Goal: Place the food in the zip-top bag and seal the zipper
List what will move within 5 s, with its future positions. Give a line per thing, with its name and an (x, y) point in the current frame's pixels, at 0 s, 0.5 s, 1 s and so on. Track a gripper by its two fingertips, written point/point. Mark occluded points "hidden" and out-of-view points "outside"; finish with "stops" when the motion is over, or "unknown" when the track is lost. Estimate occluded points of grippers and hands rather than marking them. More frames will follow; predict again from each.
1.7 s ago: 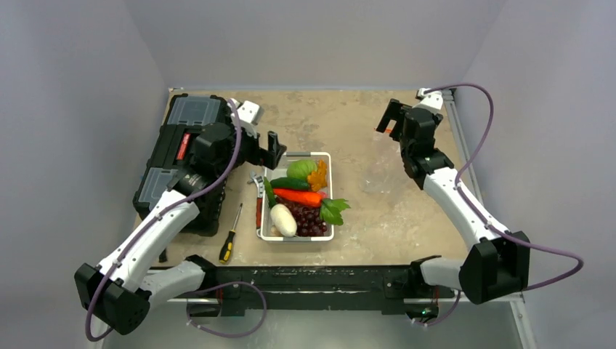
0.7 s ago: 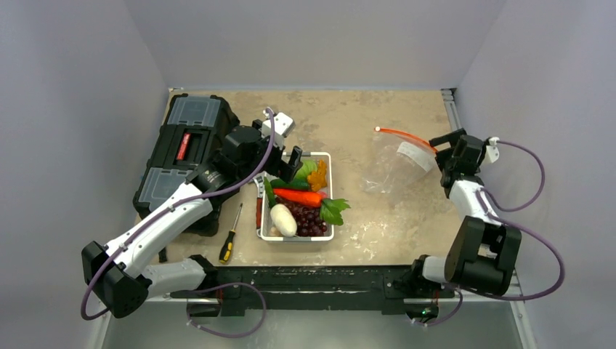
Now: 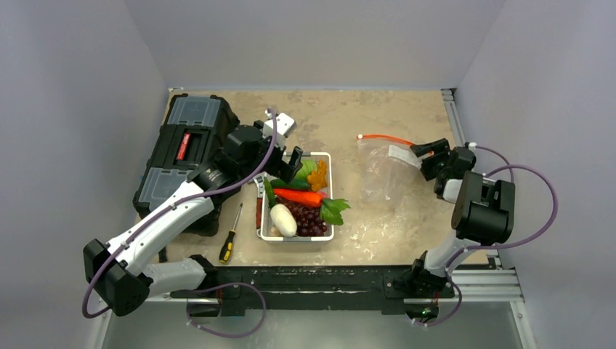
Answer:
clear zip-top bag with orange zipper: (388, 171) (390, 159) (389, 146) (356, 150) (342, 155) (336, 158) (329, 161) (325, 155) (326, 152) (330, 153) (332, 154)
robot's left gripper: (277, 146)/(302, 165) (277, 146)/(302, 164) (278, 148)/(302, 166) (251, 116)/(280, 129) (249, 125)/(274, 136) (277, 139)/(294, 151) (295, 154)/(304, 163) (298, 153)/(299, 154) (306, 154)/(307, 155) stops
robot's right gripper: (413, 146)/(418, 160) (408, 138)/(409, 139) (393, 109)/(393, 109) (350, 119)/(351, 118) (324, 138)/(324, 138) (321, 148)/(320, 148) (320, 146)/(319, 146) (313, 130)/(317, 126) (336, 119)/(361, 123) (310, 141)/(342, 141) (311, 149)/(328, 148)

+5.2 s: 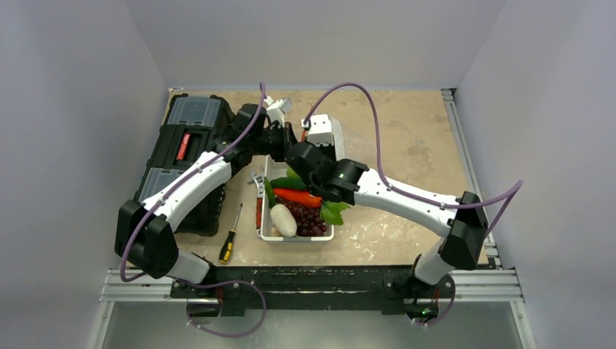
clear zip-top bag with orange zipper: (333, 154) (326, 154) (386, 146) (406, 162) (386, 183) (372, 185) (377, 180) (383, 178) (381, 181) stops
robot's left gripper: (308, 156)/(309, 156) (311, 157)/(312, 157) (292, 152)/(313, 154) (277, 149)/(303, 156) (290, 160)/(314, 173) (326, 170)/(342, 174) (348, 176)/(357, 177) (363, 159)/(364, 159) (352, 188)/(361, 187) (332, 181)/(358, 185) (270, 207)/(297, 202)
robot's right gripper: (320, 151)/(327, 151) (326, 154)/(328, 154) (387, 142)/(389, 142) (406, 157)/(407, 158) (379, 183)/(380, 183) (363, 183)/(364, 183) (368, 171)/(369, 171) (384, 168)/(385, 169) (388, 170)/(390, 170) (383, 172)/(384, 172) (380, 173)/(382, 174)

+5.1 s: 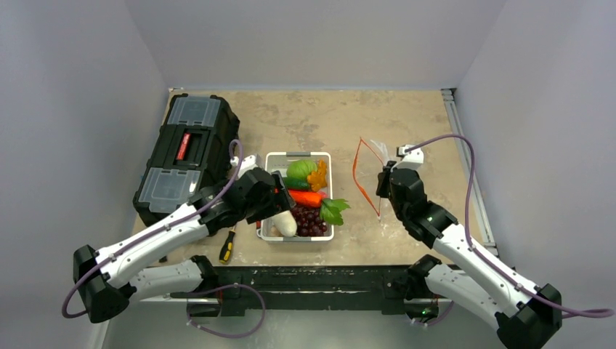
white radish with green leaves: (280, 214) (280, 214) (283, 216) (285, 210) (326, 191) (358, 199) (365, 188) (369, 175) (369, 175) (372, 188) (376, 190)
robot's left gripper: (268, 212)/(294, 203) (273, 224)/(291, 209) (278, 226)/(291, 213) (272, 218)/(285, 205) (308, 195)/(319, 195) (344, 207)/(357, 207) (352, 202)/(364, 195) (359, 182)/(372, 175) (355, 180)/(370, 174) (342, 188)/(368, 181) (305, 192)/(331, 194)

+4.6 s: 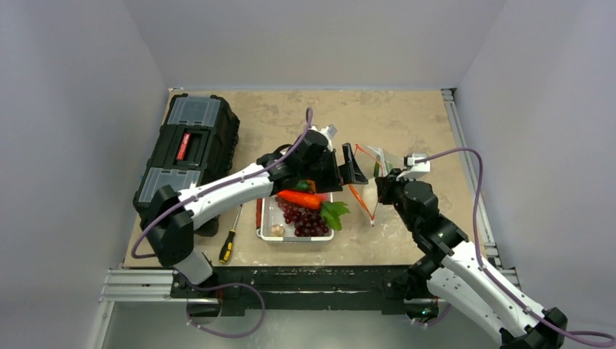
clear zip-top bag with orange zipper: (377, 185) (379, 184) (381, 184) (382, 183) (382, 183) (382, 183) (381, 184) (379, 185) (376, 187) (363, 193) (358, 198)
white radish with green leaves: (372, 190) (376, 190) (380, 189) (383, 189) (383, 189) (383, 189) (380, 190) (377, 191) (371, 192) (350, 196) (346, 201)
bunch of dark red grapes: (307, 221) (307, 221) (307, 221) (307, 221) (308, 221) (301, 218) (313, 208) (333, 196) (351, 184) (360, 175) (360, 175)
robot's left gripper: (342, 188)/(366, 181) (298, 196)/(324, 199) (293, 217)/(321, 225) (298, 219)/(325, 227) (311, 220)/(315, 221) (302, 211)/(303, 211) (300, 201)/(302, 201) (321, 183)/(323, 183) (358, 165)/(359, 165) (372, 152)/(373, 152) (373, 145)/(375, 146)
robot's right gripper: (377, 178)/(378, 178) (386, 178)/(388, 178) (386, 177)/(387, 178) (387, 176)/(388, 177) (386, 177)/(387, 177) (386, 177)/(387, 177) (385, 177)/(387, 177) (383, 178)/(384, 178) (375, 179)/(376, 179) (365, 177)/(366, 177) (360, 182)/(361, 182)

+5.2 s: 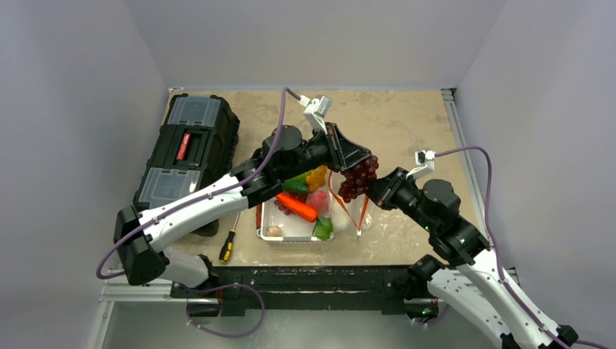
clear zip-top bag with orange zipper: (357, 201) (358, 199) (362, 196) (367, 194) (374, 200) (378, 202) (380, 202) (381, 202) (377, 197) (382, 199) (376, 201)
white radish with green leaves: (346, 204) (362, 205) (375, 202) (377, 196) (384, 210) (387, 214) (389, 215) (386, 215) (363, 218) (369, 221) (364, 222)
bunch of dark red grapes: (358, 177) (351, 177) (348, 184) (348, 197) (361, 199) (366, 200) (368, 200) (369, 201) (373, 204) (377, 205) (373, 208)
robot's left gripper: (369, 151)/(370, 151) (352, 158)/(353, 158) (348, 167)/(349, 167) (352, 178)/(354, 178) (345, 173)/(368, 176) (328, 173)/(347, 178) (333, 208)/(352, 202) (351, 206)/(355, 205) (377, 189)/(378, 189) (380, 195)/(381, 195) (367, 197)/(369, 197)
robot's right gripper: (359, 184)/(359, 184) (359, 183)/(360, 184) (362, 181)/(363, 181) (362, 177)/(363, 177) (369, 179)/(370, 179) (377, 181)/(378, 182) (379, 181)/(380, 181) (381, 181)/(382, 181) (394, 178)/(395, 178) (400, 177)/(401, 177) (388, 185)/(389, 185)

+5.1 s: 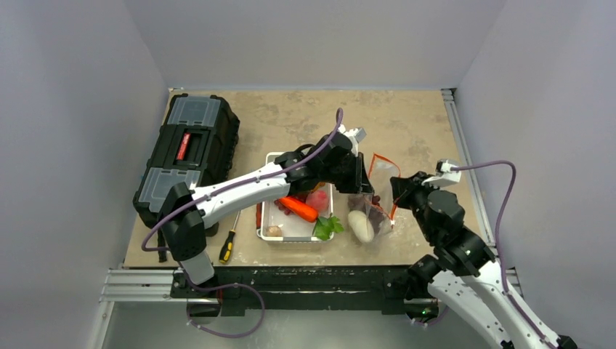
clear zip-top bag with orange zipper: (373, 201) (388, 201) stops
white radish with green leaves: (361, 223) (383, 221) stops
bunch of dark red grapes: (371, 209) (388, 198) (389, 198) (389, 198) (389, 198) (389, 198) (389, 198) (389, 198) (389, 198) (390, 200) (393, 206)
orange carrot with green leaves: (307, 213) (307, 213) (307, 213) (307, 213) (307, 213) (304, 214) (318, 201) (346, 176) (372, 155) (380, 162) (383, 188)
robot's left gripper: (371, 191)/(373, 191) (349, 195)/(368, 195) (301, 188)/(325, 190) (286, 211)/(311, 200) (287, 213)/(301, 197) (293, 208)/(301, 199) (285, 196)/(292, 189) (318, 154)/(327, 153) (368, 139)/(378, 142) (379, 145)/(389, 148) (381, 175)/(390, 179)

